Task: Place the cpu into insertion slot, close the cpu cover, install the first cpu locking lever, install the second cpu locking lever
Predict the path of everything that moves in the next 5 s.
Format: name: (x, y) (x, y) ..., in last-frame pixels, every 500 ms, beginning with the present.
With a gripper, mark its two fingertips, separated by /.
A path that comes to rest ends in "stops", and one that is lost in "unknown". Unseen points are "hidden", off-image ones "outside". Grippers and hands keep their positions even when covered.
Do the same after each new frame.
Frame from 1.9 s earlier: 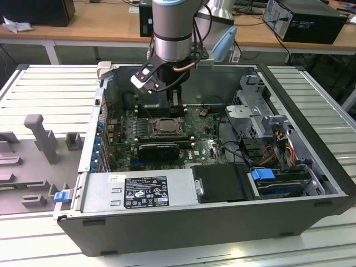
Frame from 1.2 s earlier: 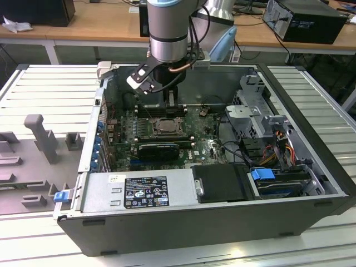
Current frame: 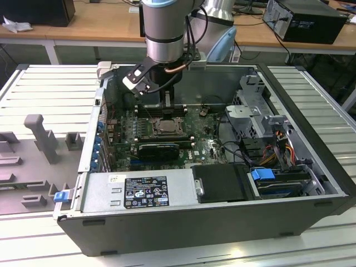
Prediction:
gripper: (167, 119)/(167, 119) (168, 116)/(168, 116) (168, 114)/(168, 114) (168, 113)/(168, 113) (168, 113)/(168, 113) (168, 112)/(168, 112) (168, 111)/(168, 111) (168, 110)/(168, 110) stops

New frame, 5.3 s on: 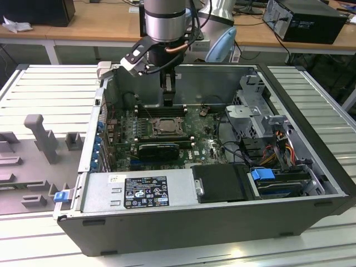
gripper: (168, 106)/(168, 106) (168, 104)/(168, 104) (168, 101)/(168, 101) stops

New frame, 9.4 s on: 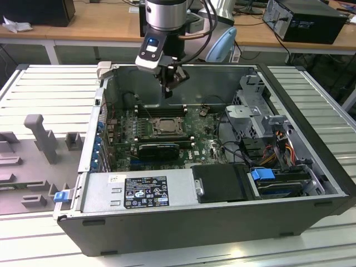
gripper: (167, 98)/(167, 98) (167, 98)/(166, 98) (166, 98)/(166, 98) (165, 99)/(165, 99) (164, 100)/(164, 100) (164, 102)/(164, 101) (163, 103)/(163, 103) (163, 104)/(163, 104) (159, 105)/(159, 105) (155, 106)/(155, 106) (147, 107)/(147, 107)

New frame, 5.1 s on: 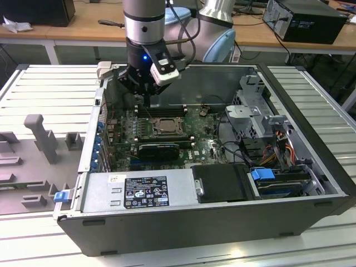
metal CPU locking lever: (146, 110) (146, 110) (146, 110) (146, 110) (146, 110) (146, 110) (151, 109) (164, 113) stops
gripper: (146, 107)/(146, 107) (141, 109)/(140, 109) (137, 111)/(137, 111) (136, 110)/(136, 110) (136, 107)/(136, 107) (138, 106)/(138, 106) (149, 106)/(149, 106) (157, 106)/(157, 106) (161, 104)/(161, 104) (164, 106)/(163, 106) (166, 109)/(166, 109)

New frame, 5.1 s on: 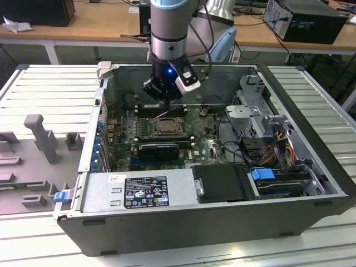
gripper: (167, 110)/(166, 110) (169, 111)/(169, 111) (171, 113)/(171, 113) (172, 114)/(171, 114) (172, 116)/(172, 116) (172, 117)/(172, 117) (172, 117)/(172, 117) (172, 117)/(172, 117) (172, 118)/(171, 118) (172, 117)/(172, 117) (172, 113)/(172, 113)

